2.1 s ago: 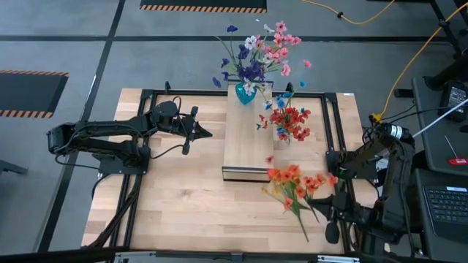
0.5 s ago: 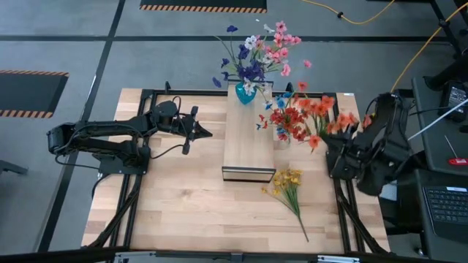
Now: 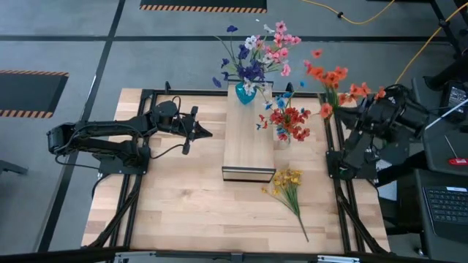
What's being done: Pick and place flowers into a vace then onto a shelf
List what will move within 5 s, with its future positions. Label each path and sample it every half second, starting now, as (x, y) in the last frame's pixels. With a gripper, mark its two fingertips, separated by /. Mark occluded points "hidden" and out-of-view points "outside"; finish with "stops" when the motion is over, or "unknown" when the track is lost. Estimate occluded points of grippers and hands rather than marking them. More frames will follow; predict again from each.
orange flower bunch: (336, 90) (329, 104) (329, 115) (329, 116) (331, 106) (325, 108) (322, 114) (326, 121) (338, 144) (348, 127) (342, 121)
robot's right gripper: (332, 110)/(332, 109) (329, 119)/(329, 119) (327, 127)/(327, 127) (319, 135)/(319, 135) (324, 123)/(324, 123) (321, 124)/(321, 124) (318, 129)/(318, 129) (321, 132)/(321, 132) (324, 144)/(324, 144) (326, 128)/(326, 128) (324, 125)/(324, 125)

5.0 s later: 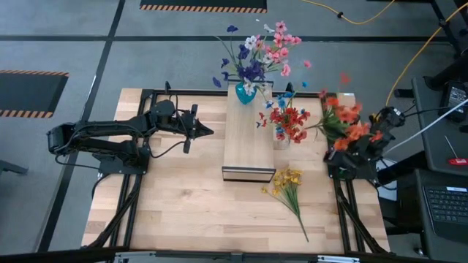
orange flower bunch: (342, 121) (336, 113) (327, 111) (318, 110) (309, 111) (303, 115) (300, 116) stops
robot's right gripper: (324, 125)/(324, 125) (322, 121)/(322, 121) (314, 120)/(314, 120) (306, 120)/(306, 120) (298, 122)/(298, 122) (294, 125)/(295, 123) (290, 130)/(293, 124) (291, 131)/(294, 125) (294, 133)/(296, 127) (294, 137)/(299, 126) (297, 138)/(302, 126)

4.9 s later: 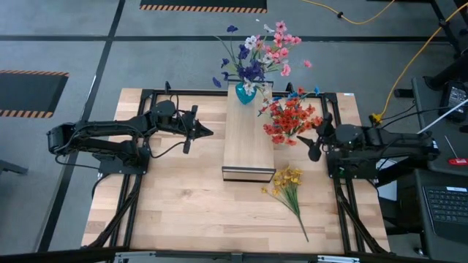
robot's right gripper: (297, 137)/(302, 125) (299, 141)/(302, 131) (302, 148)/(305, 139) (305, 152)/(309, 145) (305, 157)/(307, 154) (310, 169)/(310, 169) (310, 178)/(310, 178) (314, 191)/(314, 191) (302, 211)/(302, 210) (298, 214)/(300, 212) (295, 216)/(302, 209)

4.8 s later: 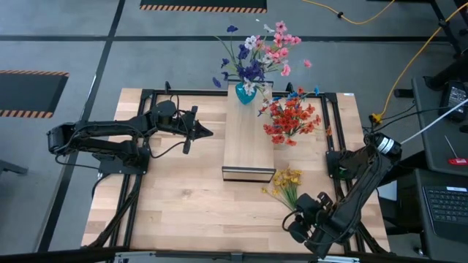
yellow flower bunch: (288, 194) (288, 194) (288, 194) (288, 194) (288, 194) (288, 194) (289, 193) (290, 193) (296, 191) (302, 189) (303, 184)
robot's right gripper: (296, 216)/(302, 210) (294, 216)/(301, 209) (292, 215)/(300, 209) (292, 213)/(300, 208) (290, 212)/(298, 207) (290, 209)/(298, 205) (291, 210)/(297, 206) (294, 209)/(295, 209) (306, 207)/(306, 207) (311, 206)/(311, 206) (310, 203)/(311, 203)

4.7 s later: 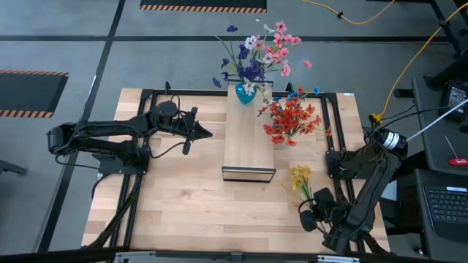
yellow flower bunch: (304, 188) (302, 182) (300, 175) (298, 168) (284, 173) (272, 179) (279, 179) (293, 169) (305, 150) (304, 140) (304, 134)
robot's right gripper: (312, 206)/(312, 206) (313, 201)/(313, 201) (308, 198)/(308, 197) (304, 187)/(304, 187) (297, 187)/(297, 187) (285, 185)/(285, 185) (295, 185)/(295, 185) (295, 175)/(295, 175) (301, 157)/(301, 157) (297, 144)/(297, 144) (296, 138)/(296, 138)

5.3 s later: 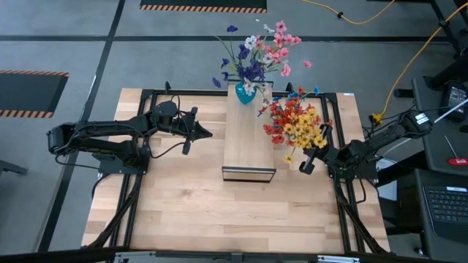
yellow flower bunch: (304, 134) (306, 136) (302, 131) (298, 127) (295, 126) (294, 123) (290, 123) (289, 123) (289, 121) stops
robot's right gripper: (296, 138)/(296, 138) (296, 140)/(296, 139) (296, 139)/(296, 139) (293, 131)/(293, 131) (290, 132)/(290, 132) (291, 130)/(291, 130) (288, 131)/(288, 131) (288, 132)/(288, 132) (288, 132)/(289, 130) stops

